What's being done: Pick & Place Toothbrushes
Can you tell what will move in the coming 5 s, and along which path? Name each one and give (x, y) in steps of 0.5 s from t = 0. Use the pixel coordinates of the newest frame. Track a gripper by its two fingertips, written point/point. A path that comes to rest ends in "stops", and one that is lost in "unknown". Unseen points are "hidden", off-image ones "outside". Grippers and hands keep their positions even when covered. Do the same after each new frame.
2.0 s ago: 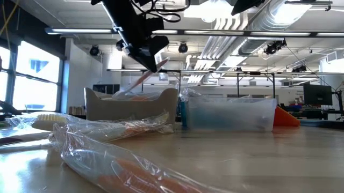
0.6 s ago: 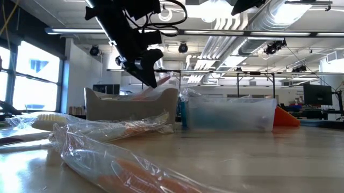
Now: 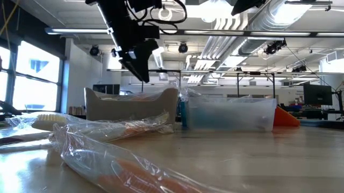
robot's left gripper: (144, 79)/(148, 81) (145, 68)/(151, 67) (128, 57)/(136, 50) (62, 64)/(71, 62) (6, 69)/(6, 69) outside outside outside outside outside outside
robot's right gripper: (233, 15)/(233, 15) (233, 15)/(233, 15) (234, 16)/(234, 16) (234, 16)/(234, 16) (227, 9)/(227, 9) (226, 7)/(226, 7) (226, 7)/(226, 7) (226, 7)/(226, 7) (226, 7)/(226, 7) (225, 11)/(225, 11) (225, 12)/(225, 12)

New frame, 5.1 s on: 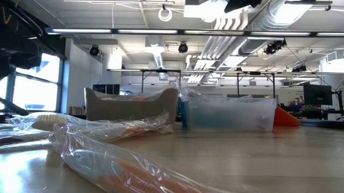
green wrapped toothbrush: (9, 128) (9, 128) (9, 128) (9, 128) (9, 129) (10, 130) (16, 114) (37, 71) (66, 33) (93, 11) (117, 7)
robot's left gripper: outside outside outside (7, 111)/(18, 108) (2, 139)/(13, 138) (6, 141)/(8, 141) (0, 125)/(1, 125) (40, 71)/(40, 71) (82, 29)/(82, 29) (103, 1)/(103, 1) outside
robot's right gripper: (225, 12)/(225, 12) (225, 12)/(225, 12) (225, 11)/(225, 11) (225, 11)/(225, 11) (224, 10)/(224, 10) (224, 10)/(224, 10) (225, 10)/(225, 10) (229, 7)/(229, 7) (228, 6)/(228, 6) outside outside

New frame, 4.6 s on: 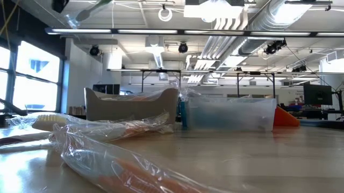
green wrapped toothbrush: (98, 7) (121, 7) (145, 6) (150, 5) (151, 6) (152, 7) (157, 10) (159, 14) (183, 31) (207, 58) (221, 79)
robot's left gripper: outside outside outside outside outside outside outside outside (158, 1)/outside (157, 4)/outside (156, 5)/outside
robot's right gripper: outside outside outside outside outside outside outside outside (182, 8)/(182, 9) (201, 42)/(201, 42) (214, 66)/(214, 66)

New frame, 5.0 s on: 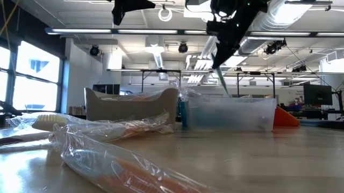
green wrapped toothbrush: (221, 79) (224, 91) (226, 104) (226, 110) stops
robot's left gripper: (156, 5)/outside (156, 6)/outside (156, 6)/outside (156, 6)/outside (156, 5)/outside outside outside outside (116, 61)/(130, 53) (93, 89)/(107, 87) (99, 91)/(112, 90)
robot's right gripper: (214, 66)/(214, 66) (216, 84)/(217, 84) (215, 83)/(215, 82) (203, 42)/(204, 43) outside outside outside outside outside outside/(227, 1) outside/(227, 2)

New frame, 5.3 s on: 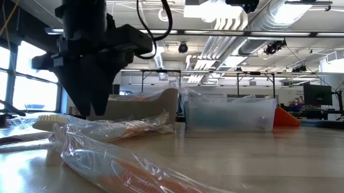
dark purple wrapped toothbrush: (49, 136) (50, 136) (51, 136) (57, 100) (64, 64) (102, 29) (147, 7) (163, 5) (164, 5) (165, 6) (166, 9)
robot's left gripper: (87, 115)/(100, 114) (84, 130)/(97, 129) (84, 138)/(97, 137) (92, 130)/(92, 130) (95, 85)/(96, 85) (118, 24)/(118, 24) outside outside outside stops
robot's right gripper: outside/(227, 2) outside/(227, 2) outside/(227, 2) outside/(227, 2) outside/(227, 2) outside/(226, 1) outside outside outside outside outside

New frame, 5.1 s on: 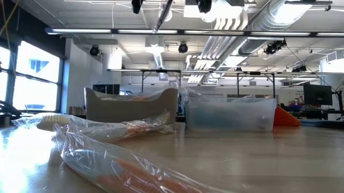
dark purple wrapped toothbrush: (166, 10) (166, 11) (194, 33) (218, 54) (226, 72) (219, 86) (216, 92) (214, 97) (213, 102) stops
robot's left gripper: outside (169, 1)/outside outside outside outside (147, 1)/outside (146, 1)/outside (147, 1)/outside outside outside outside
robot's right gripper: outside outside (185, 8)/(185, 8) (212, 36)/(212, 36) (216, 66)/(216, 66) (213, 81)/(213, 82) (216, 74)/(215, 77) (203, 16)/(202, 19) outside outside outside

